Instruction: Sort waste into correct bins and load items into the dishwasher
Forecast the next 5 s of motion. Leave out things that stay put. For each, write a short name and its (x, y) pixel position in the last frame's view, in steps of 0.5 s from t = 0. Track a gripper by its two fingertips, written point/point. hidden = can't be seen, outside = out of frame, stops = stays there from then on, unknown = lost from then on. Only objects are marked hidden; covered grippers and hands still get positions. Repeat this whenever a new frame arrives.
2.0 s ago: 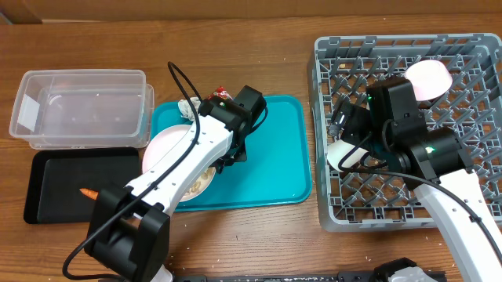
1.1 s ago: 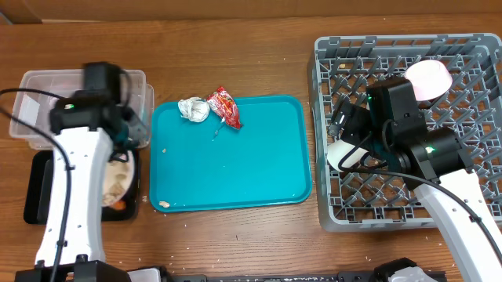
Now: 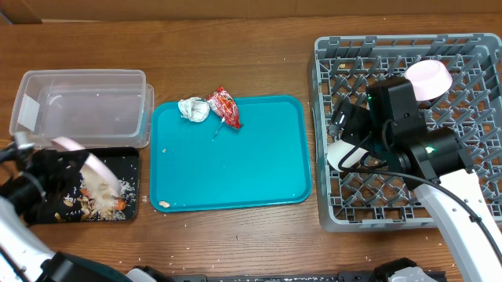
pink plate: (87, 165) (75, 153) (147, 100) (304, 39) (329, 76) (345, 102) stops
robot's left gripper: (87, 152)/(88, 152) (75, 149)/(75, 149) (149, 114)/(149, 114) (301, 59)/(301, 59) (333, 76)/(333, 76) (303, 74)/(311, 72) (236, 112)/(257, 110) (228, 116)/(246, 118) (239, 116)/(239, 116) (132, 91)/(133, 91) (147, 87)/(176, 80)

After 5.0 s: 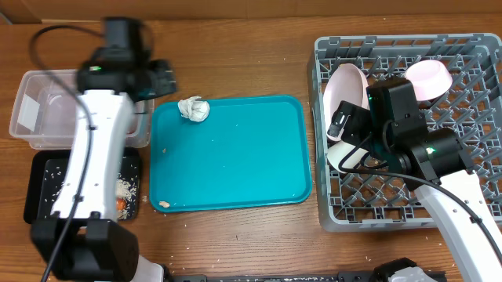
crumpled white napkin: (194, 109) hidden hidden hidden (103, 107) stops
robot's left gripper: (147, 87)/(176, 80) (185, 119)/(211, 118) (190, 106)/(190, 106) (94, 107)/(118, 97) (54, 107)/(92, 91) (46, 171)/(114, 158) (39, 199)/(112, 188) stops
robot's right gripper: (335, 119)/(374, 133) (335, 119)/(374, 133) (335, 119)/(374, 133) (335, 119)/(374, 133) (335, 119)/(374, 133) (335, 119)/(374, 133) (335, 119)/(374, 133) (349, 119)/(392, 129) (376, 158)/(424, 150) (331, 174)/(367, 158) (327, 173)/(362, 156)

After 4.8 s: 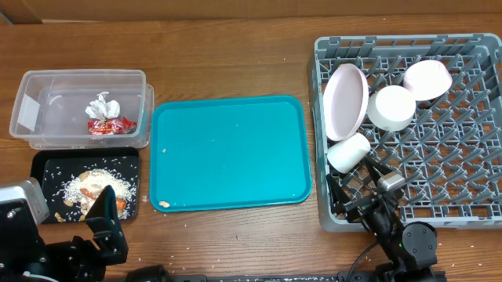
robot's left gripper: (38, 199)/(111, 188) (38, 199)/(111, 188) (38, 199)/(111, 188) (38, 199)/(111, 188) (49, 160)/(117, 153) (122, 176)/(171, 178) (143, 177)/(184, 180) stops

